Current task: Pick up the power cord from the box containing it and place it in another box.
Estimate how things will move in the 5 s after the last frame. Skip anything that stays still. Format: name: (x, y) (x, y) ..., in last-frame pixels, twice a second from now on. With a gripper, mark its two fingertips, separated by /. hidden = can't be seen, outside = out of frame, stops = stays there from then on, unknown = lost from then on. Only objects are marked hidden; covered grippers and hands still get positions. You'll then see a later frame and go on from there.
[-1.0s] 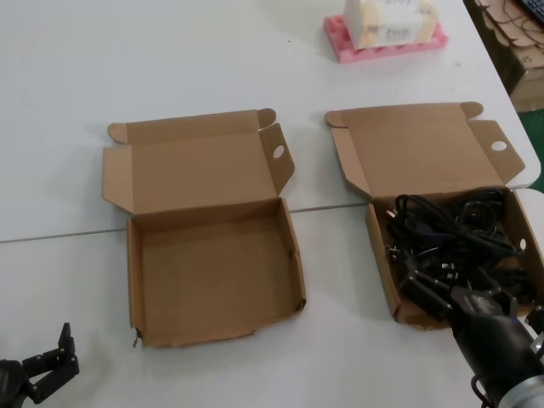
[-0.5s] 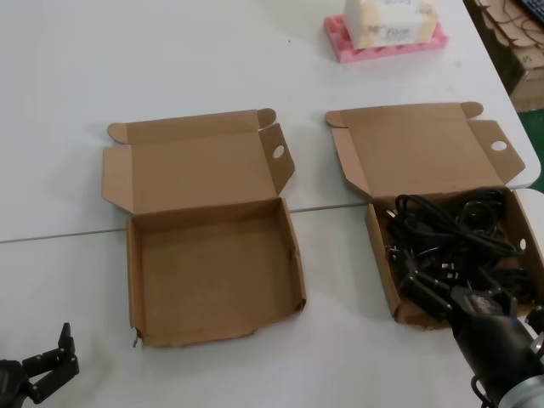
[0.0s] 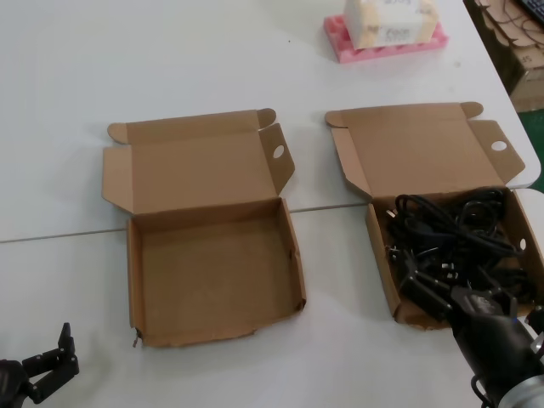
black bundled power cord: (454, 229) (454, 229) (454, 229) (454, 229) (458, 229) (461, 224) (464, 217) (465, 192) (415, 191) (332, 214) (248, 237)
robot's left gripper: outside/(94, 308) outside/(92, 307) (11, 303)/(84, 302) (33, 296)/(67, 296) (44, 295)/(58, 294) stops
robot's right gripper: (406, 257)/(478, 270) (420, 229)/(498, 233) (427, 236)/(500, 220) (420, 257)/(486, 226) (433, 245)/(495, 219) (436, 232)/(483, 214) (448, 224)/(470, 216) (465, 204)/(477, 200) (419, 176)/(431, 170) (301, 209)/(312, 202) (246, 246)/(256, 238)

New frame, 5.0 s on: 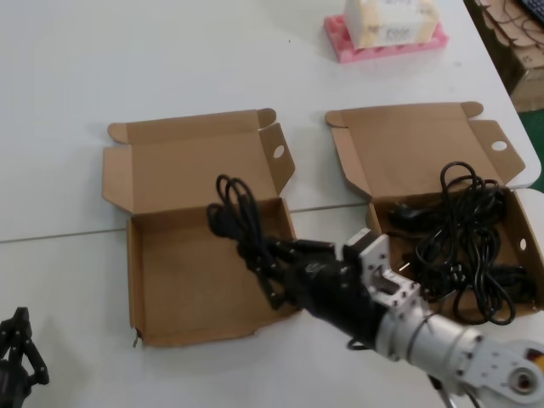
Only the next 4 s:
black bundled power cord: (248, 237) (247, 250) (246, 263) (247, 262) stops
robot's left gripper: (47, 294)/(55, 294) (47, 294)/(55, 294) (47, 294)/(55, 294) (47, 294)/(55, 294) (46, 294)/(55, 294) (43, 295)/(59, 295) (25, 298)/(73, 297) (9, 304)/(85, 302) outside/(93, 307)
robot's right gripper: (246, 246)/(256, 238) (230, 241)/(242, 232) (231, 258)/(256, 239) (286, 149)/(337, 130) (445, 49)/(519, 45) (432, 87)/(509, 85) (423, 129)/(497, 132) (416, 172)/(489, 178) (412, 214)/(484, 224)

